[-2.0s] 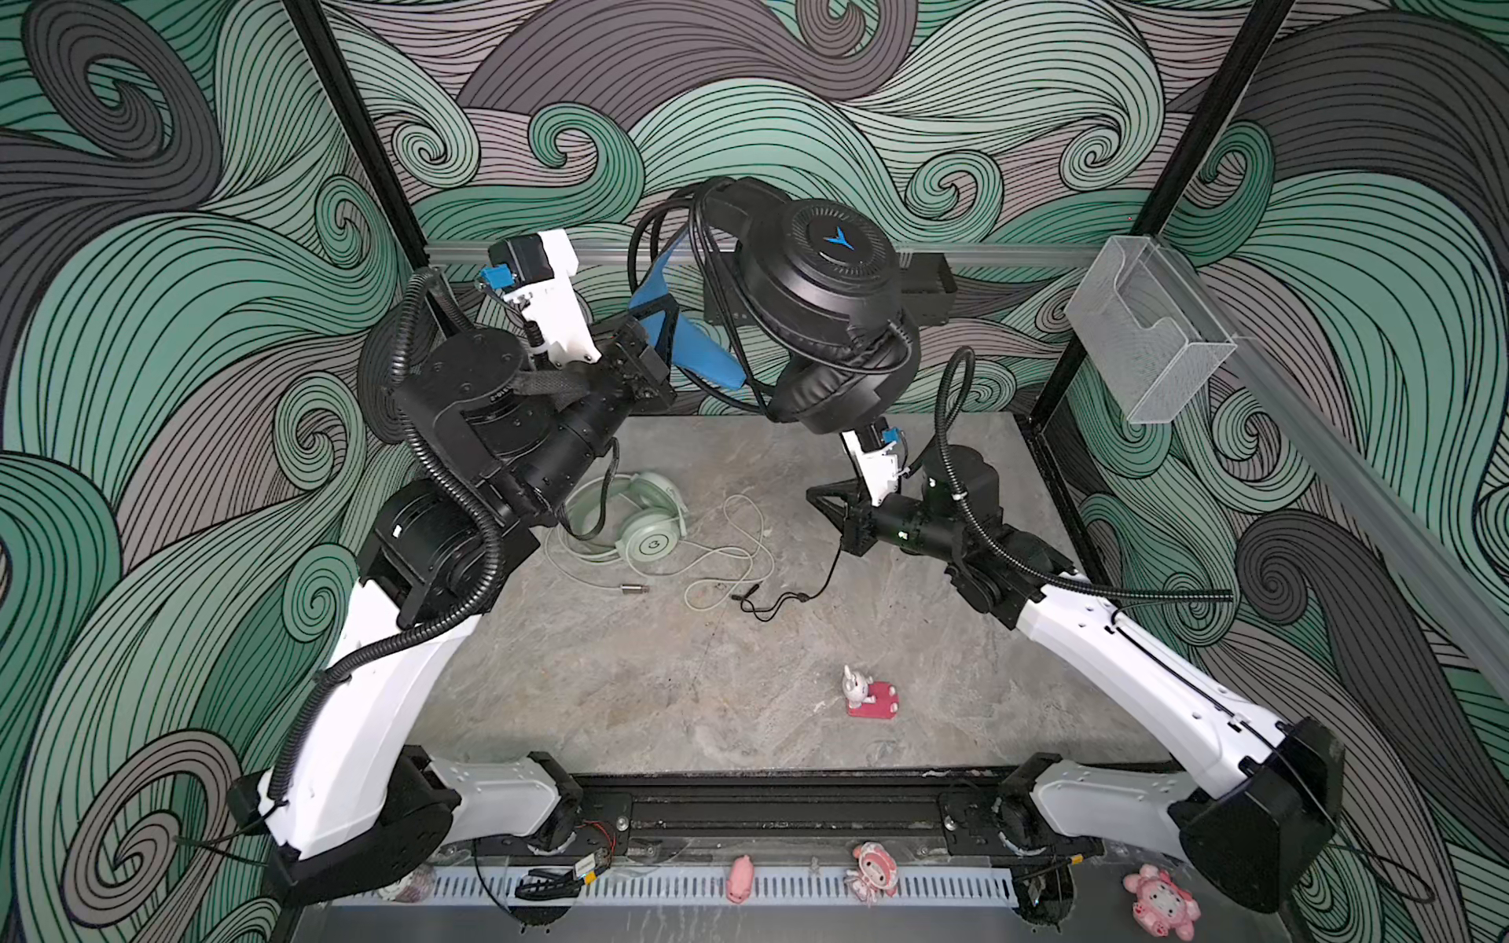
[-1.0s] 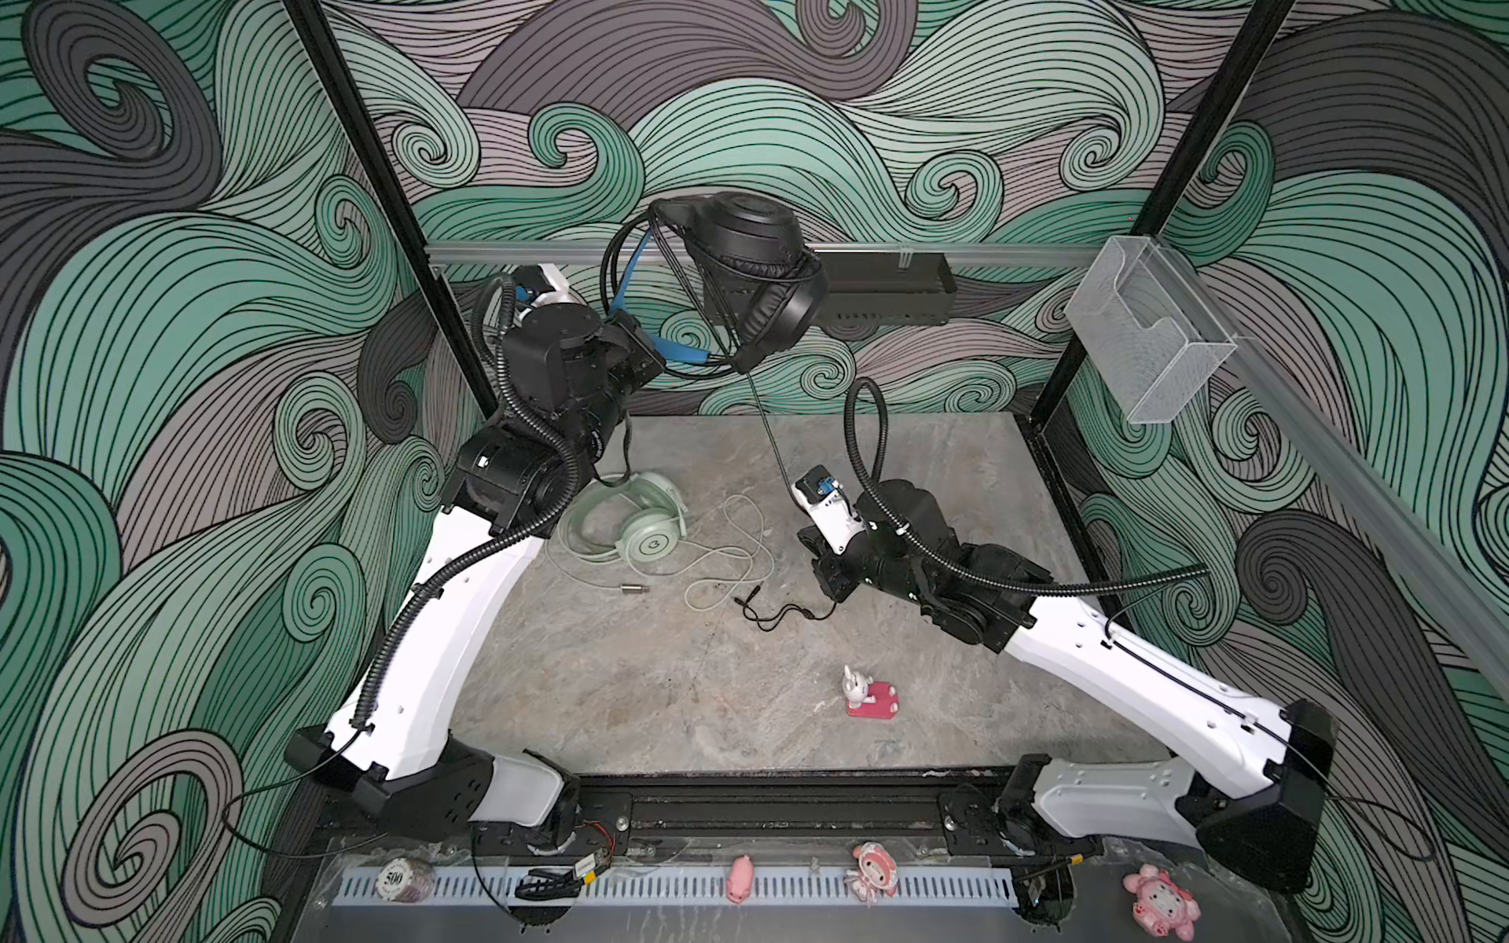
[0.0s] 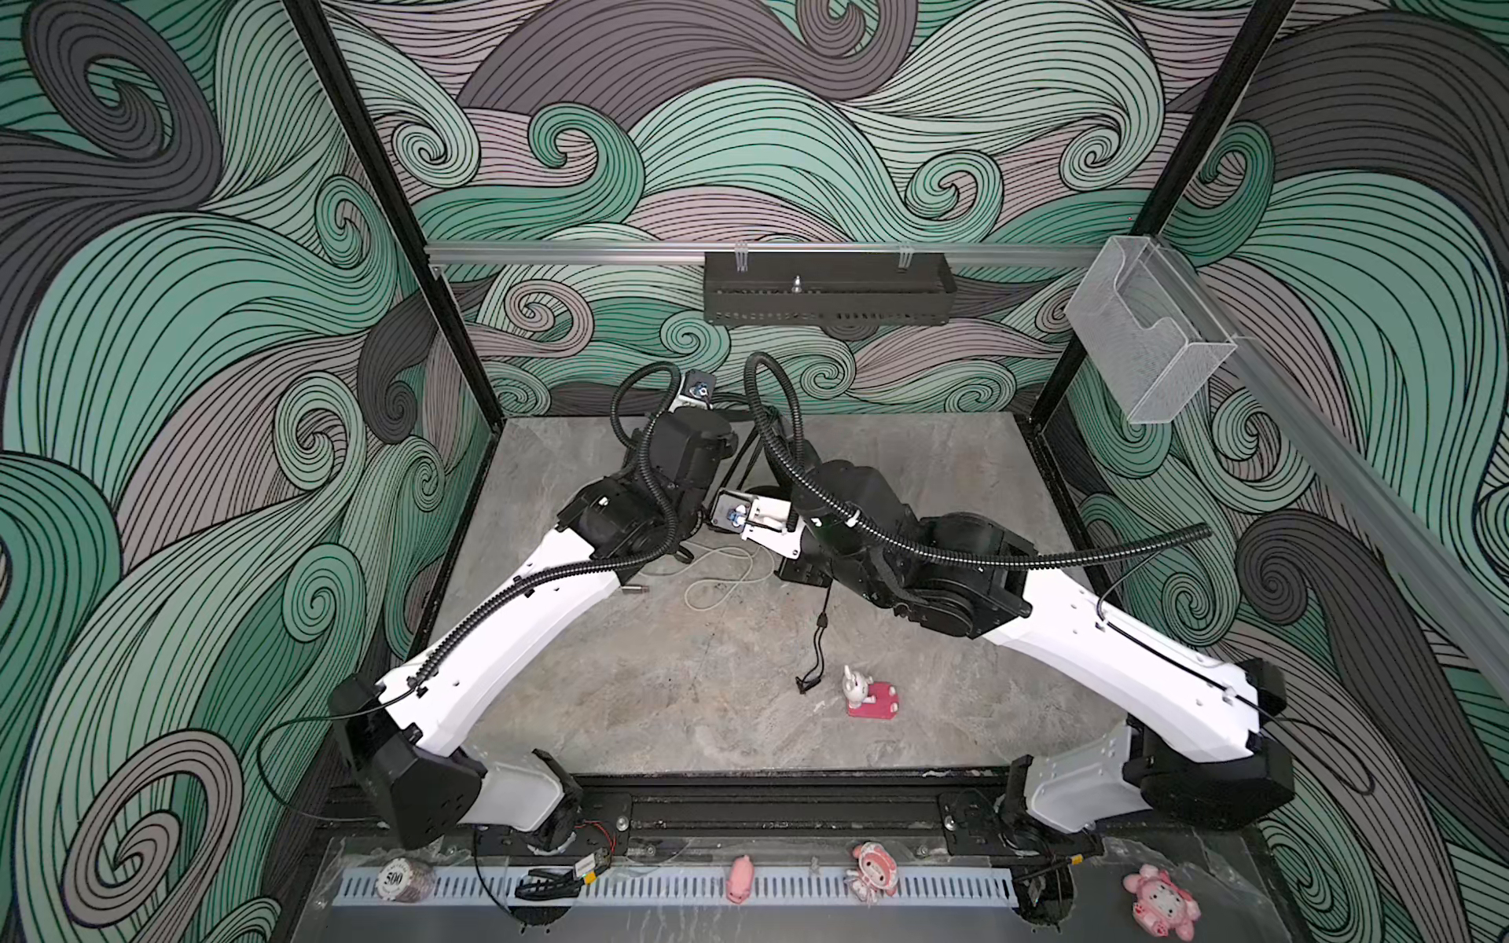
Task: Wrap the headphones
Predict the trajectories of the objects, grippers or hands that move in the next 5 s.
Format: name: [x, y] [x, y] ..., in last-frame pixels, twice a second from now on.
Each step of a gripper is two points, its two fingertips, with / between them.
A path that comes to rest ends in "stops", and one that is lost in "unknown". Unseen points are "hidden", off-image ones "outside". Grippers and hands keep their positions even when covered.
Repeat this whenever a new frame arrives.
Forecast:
black and blue headphones: [759, 457] [769, 502] [766, 553] [771, 563] [790, 533] [808, 506] [815, 499] [819, 491] [822, 485] [835, 472] [842, 462]
robot's left gripper: [665, 432]/[668, 433] [690, 446]/[693, 447] [703, 477]/[706, 479] [706, 483]/[708, 486] [710, 453]/[713, 455] [719, 423]/[722, 425] [727, 418]/[730, 420] [728, 409]/[731, 411] [732, 406]/[735, 408] [743, 397]/[746, 398] [748, 390]/[751, 391]
robot's right gripper: [771, 509]/[772, 507] [815, 469]/[816, 467] [834, 467]/[836, 463] [857, 455]/[860, 450] [861, 466]/[870, 457] [840, 480]/[854, 468] [832, 499]/[851, 487] [826, 515]/[845, 503] [810, 516]/[827, 505] [799, 518]/[813, 511] [794, 523]/[803, 518]

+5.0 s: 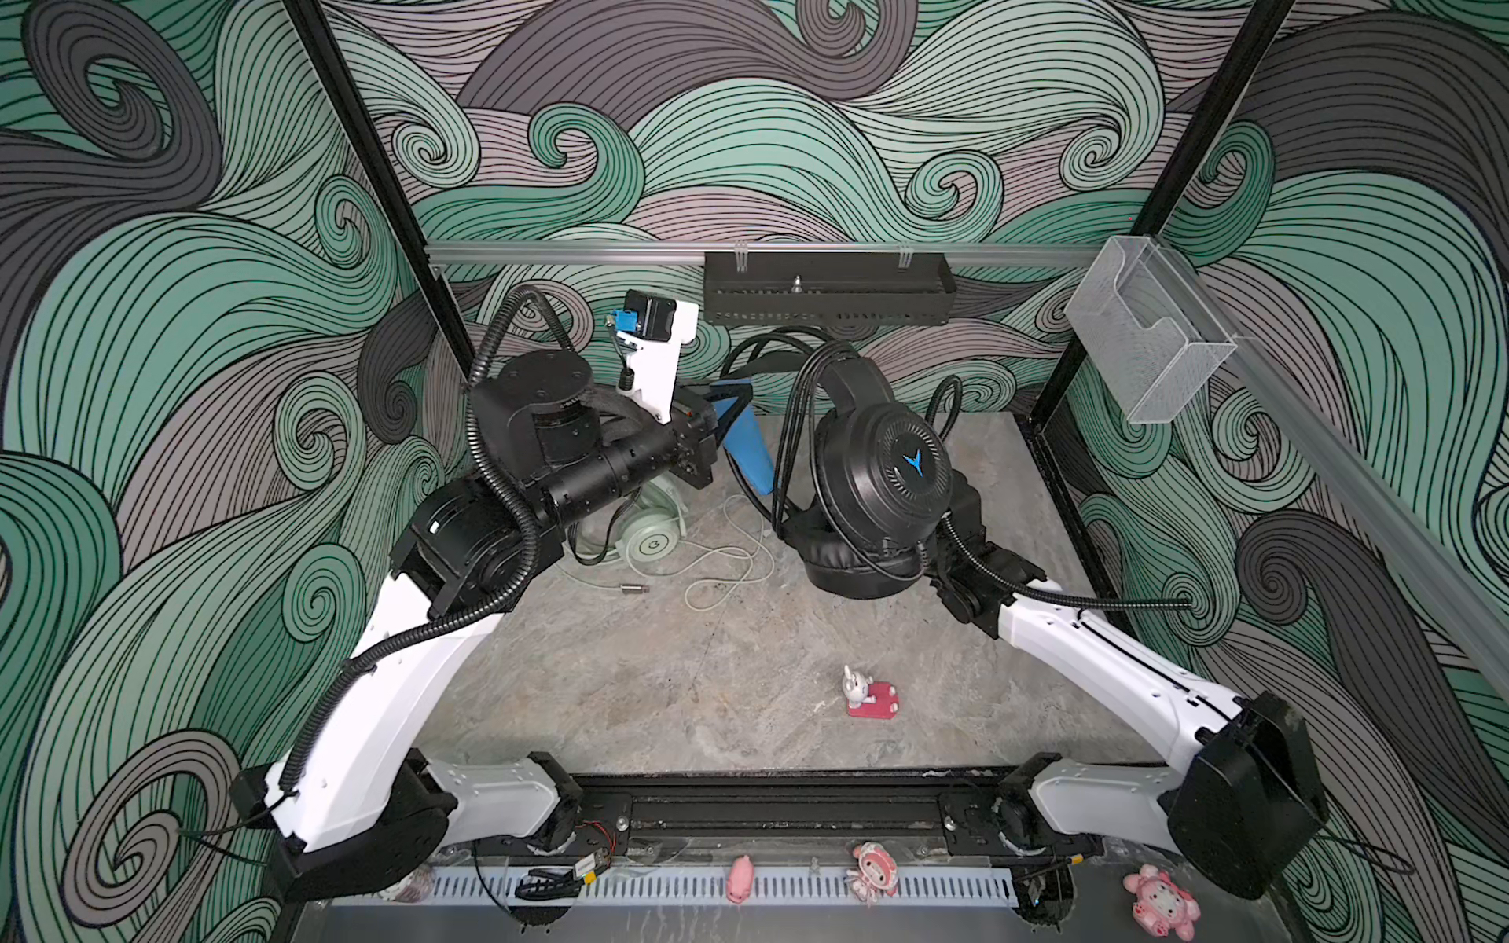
black and blue headphones: [842, 462] [820, 417] [788, 394] [756, 371] [737, 375] [735, 385] [738, 400] [759, 453] [771, 535] [783, 561] [783, 561]
robot's left gripper: [748, 390]/[751, 391] [718, 376]/[721, 376] [666, 374]/[669, 373] [662, 396]/[665, 394] [657, 420]/[659, 419] [667, 422]/[669, 420] [654, 420]/[656, 419] [697, 437]/[700, 437] [698, 494]/[701, 495] [720, 502]/[723, 503] [722, 501]/[725, 503]
robot's right gripper: [794, 523]/[803, 518] [804, 530]/[805, 530] [816, 563]/[817, 562] [799, 586]/[800, 584] [780, 604]/[781, 603] [769, 608]/[770, 607] [758, 586]/[759, 585] [759, 533]/[759, 531] [781, 529]/[781, 527] [799, 506]/[799, 504] [795, 489]/[795, 487]

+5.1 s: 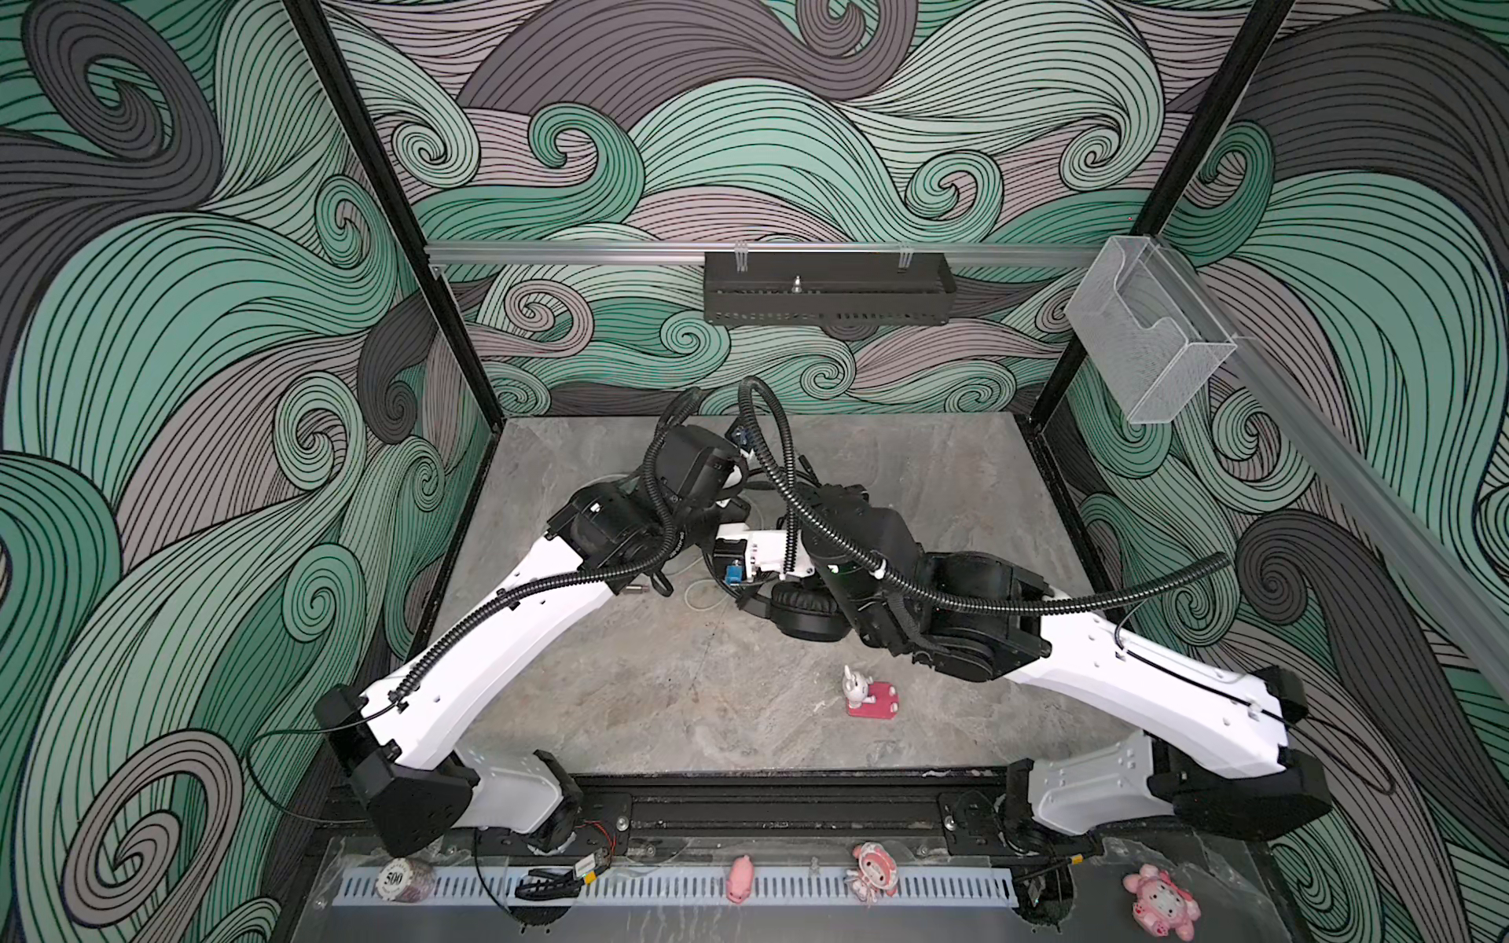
black and blue headphones: [783, 561] [786, 564] [788, 567] [791, 574] [788, 580] [784, 586] [779, 595] [784, 597] [804, 581] [830, 531] [841, 498]
robot's left gripper: [723, 500]/[726, 501] [724, 503]/[726, 505] [729, 506]/[731, 507] [724, 511]/[727, 513] [722, 516]/[724, 518] [721, 518]/[723, 520] [718, 528]/[720, 530] [724, 533]/[726, 535] [742, 524]/[744, 526] [782, 488]/[784, 489] [777, 483]/[779, 484]
robot's right gripper: [798, 486]/[798, 484] [794, 489]/[794, 487] [825, 489]/[825, 487] [847, 496]/[847, 492] [850, 507]/[851, 501] [851, 519]/[853, 512] [861, 528]/[866, 518] [876, 550]/[890, 529] [904, 528]/[951, 500] [915, 526]/[982, 497] [921, 528]/[990, 500]

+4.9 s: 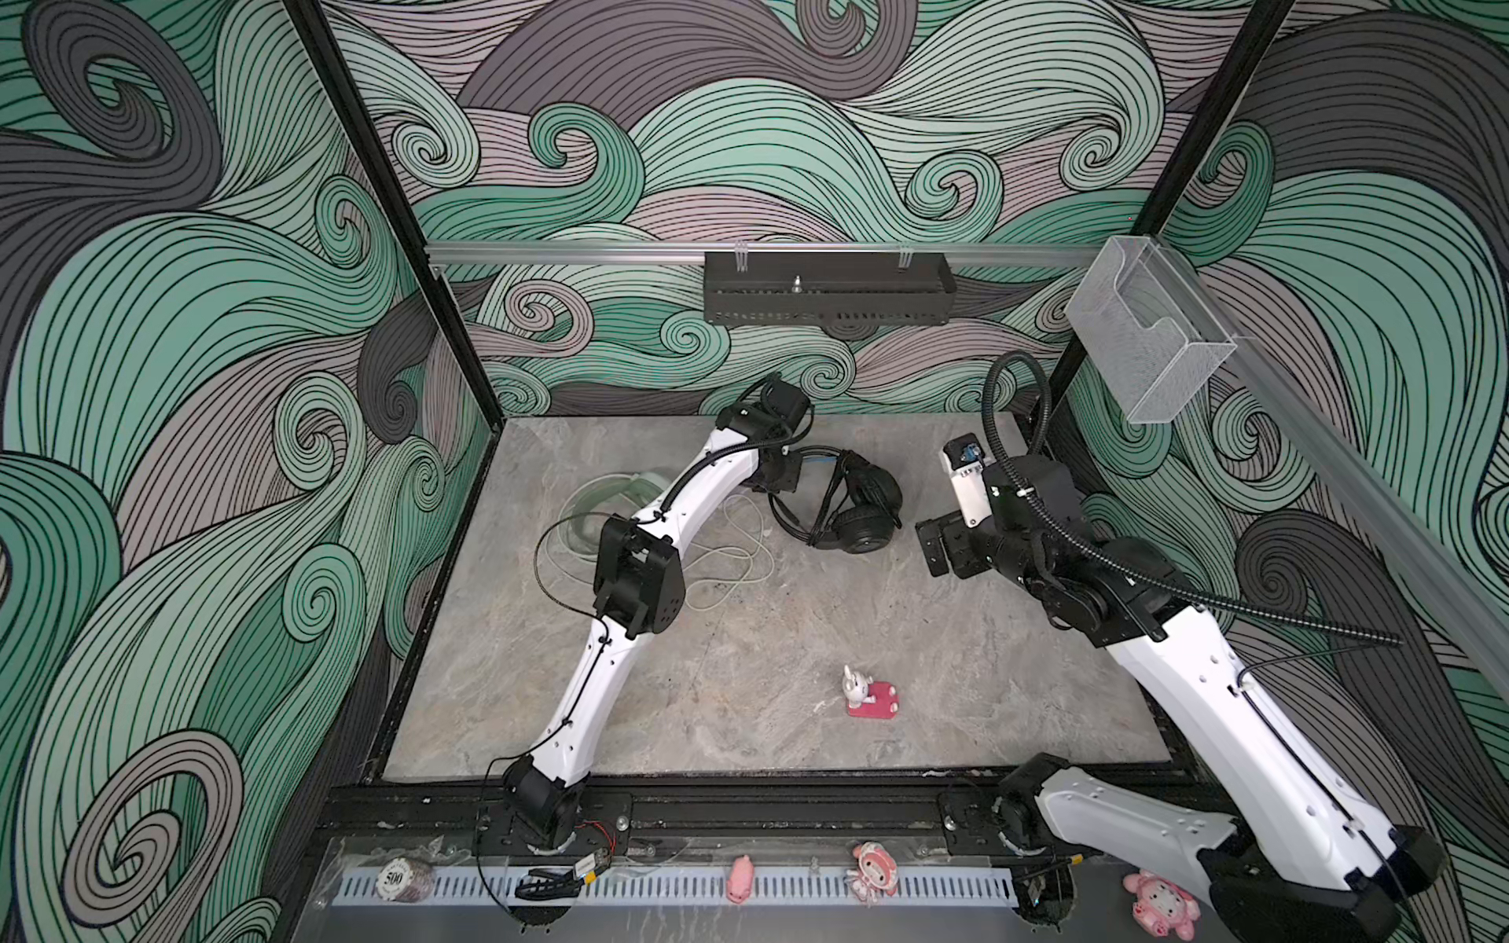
robot's left gripper: [777, 484]/[780, 484] [787, 484]/[789, 484] [786, 488]/[788, 488] [782, 493]/[786, 493] [769, 494]/[791, 491] [754, 476]/[795, 476] [592, 534]/[638, 523] [552, 552]/[587, 538] [558, 546]/[589, 532] [564, 544]/[583, 537] [572, 544]/[574, 543]
robot's right gripper: [921, 527]/[990, 500] [912, 529]/[978, 502] [911, 529]/[979, 501] [912, 526]/[979, 498] [916, 524]/[984, 496] [914, 523]/[982, 495] [888, 529]/[951, 500] stops

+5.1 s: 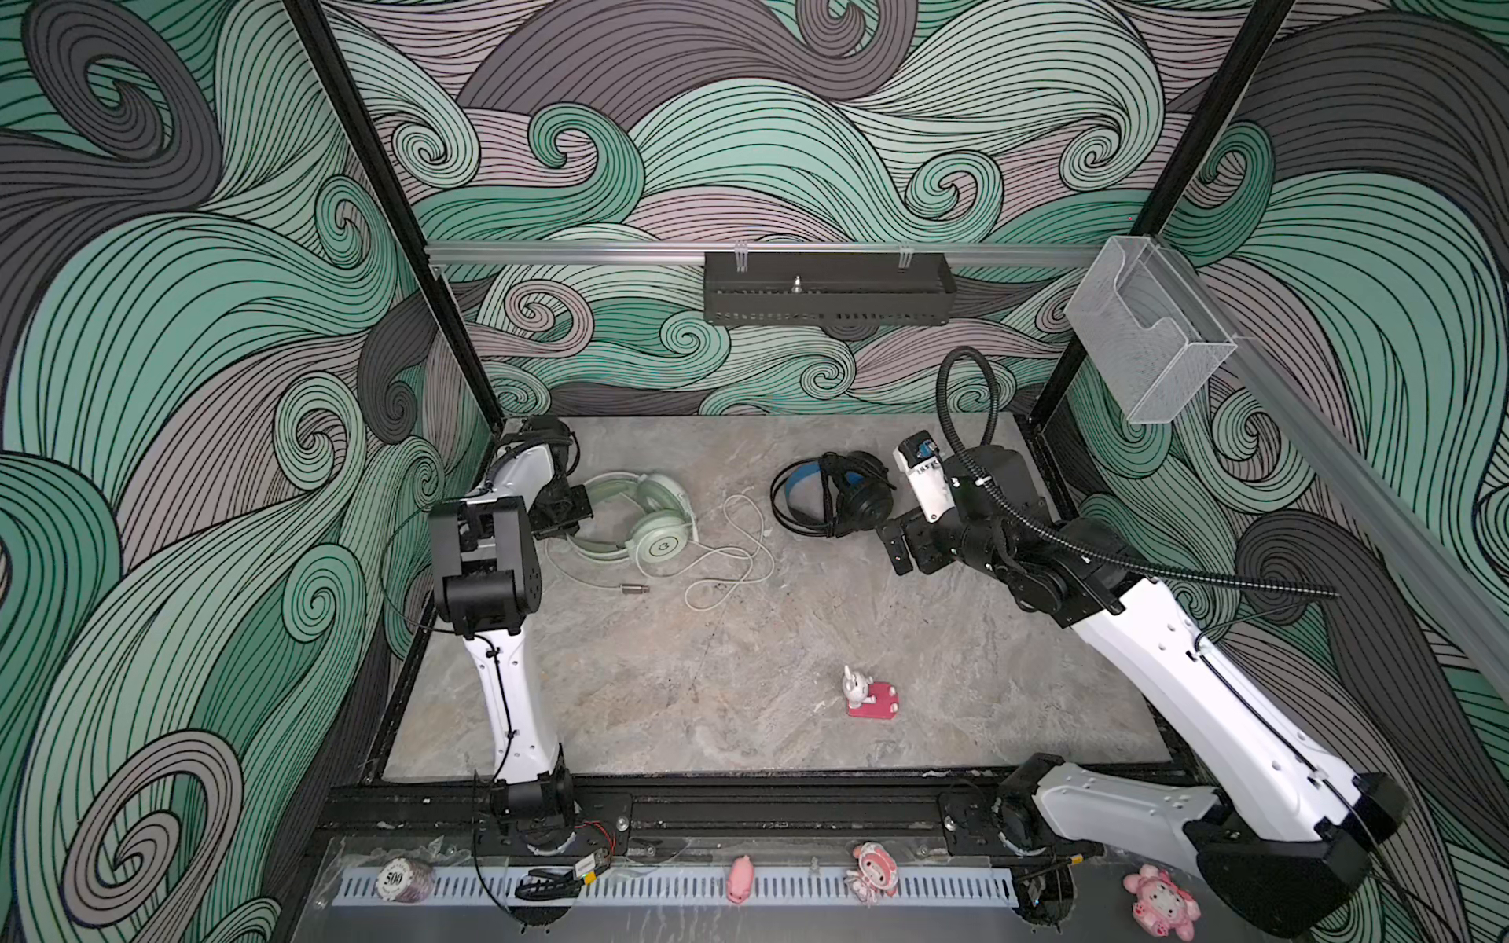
mint green headphones: [634, 519] [661, 465] [688, 442] [707, 438] [718, 426] [728, 408] [736, 392] [740, 383] [736, 375] [690, 380] [674, 428]
robot's left gripper: [571, 537]/[573, 536] [584, 464]/[587, 463] [600, 420]/[603, 420] [621, 423]/[625, 423] [626, 396]/[629, 396] [639, 395]/[642, 394] [649, 390]/[652, 389] [656, 387]/[659, 386] [650, 381]/[653, 380] [602, 392]/[605, 391] [583, 445]/[586, 444]
robot's right gripper: [879, 529]/[941, 496] [867, 531]/[927, 499] [825, 533]/[871, 503] [798, 528]/[828, 501] [785, 551]/[806, 523] [748, 561]/[763, 536] [732, 560]/[743, 545] [727, 561]/[738, 548] [736, 573]/[741, 569] [812, 548]/[813, 547] [892, 487]/[894, 486]

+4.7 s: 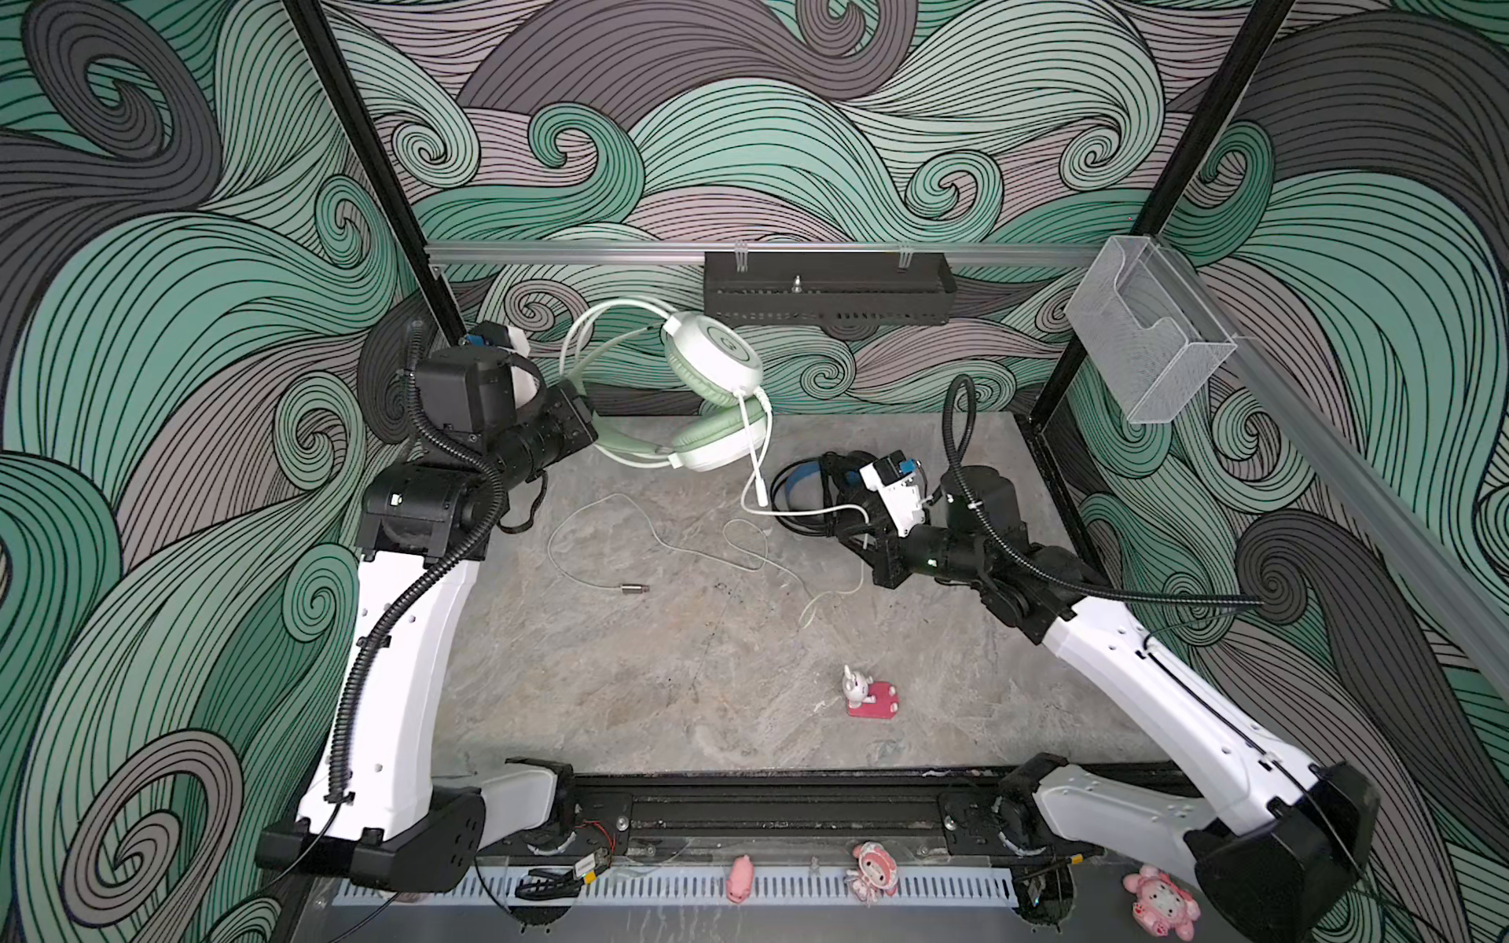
mint green headphones: [672, 387] [675, 449] [719, 505] [766, 547] [795, 573] [807, 588] [813, 597] [815, 583] [818, 556] [819, 525] [810, 478]
robot's left gripper: [590, 406]/[592, 404] [581, 462]/[584, 461] [638, 479]/[641, 479] [701, 508]/[704, 509] [730, 529]/[732, 529] [745, 542]/[747, 542] [754, 547]/[756, 548] [759, 540]/[761, 541] [768, 513]/[770, 514] [764, 482]/[766, 482] [736, 442]/[738, 442]
robot's right gripper: [840, 537]/[841, 536] [897, 478]/[899, 476] [841, 465]/[843, 462] [810, 465]/[812, 462] [817, 458]/[825, 447] [824, 456]/[837, 438] [831, 454]/[856, 424] [842, 450]/[874, 419] [837, 465]/[878, 428] [816, 483]/[867, 441] [788, 480]/[827, 450]

